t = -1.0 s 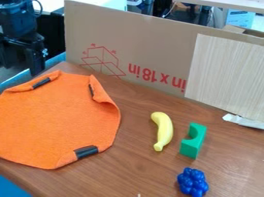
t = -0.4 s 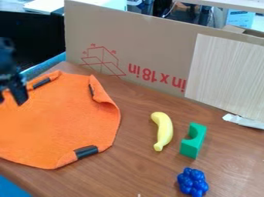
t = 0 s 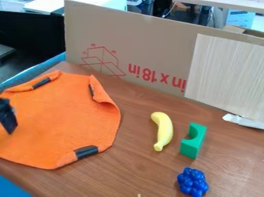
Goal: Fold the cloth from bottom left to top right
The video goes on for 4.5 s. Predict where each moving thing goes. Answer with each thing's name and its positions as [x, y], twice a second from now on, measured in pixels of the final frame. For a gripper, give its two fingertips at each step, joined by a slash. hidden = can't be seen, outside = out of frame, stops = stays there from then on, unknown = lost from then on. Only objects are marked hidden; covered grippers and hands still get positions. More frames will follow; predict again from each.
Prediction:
orange cloth: [54, 119] [54, 119] [54, 119] [54, 119] [54, 119] [55, 119] [56, 118] [62, 117] [69, 115] [74, 111]
black robot gripper: [10, 134]/[0, 132] [5, 147]/[0, 144] [4, 144]/[0, 142] outside outside outside [0, 105]/[0, 104] [22, 96]/[15, 95] [61, 89]/[53, 89] [86, 88]/[79, 88]

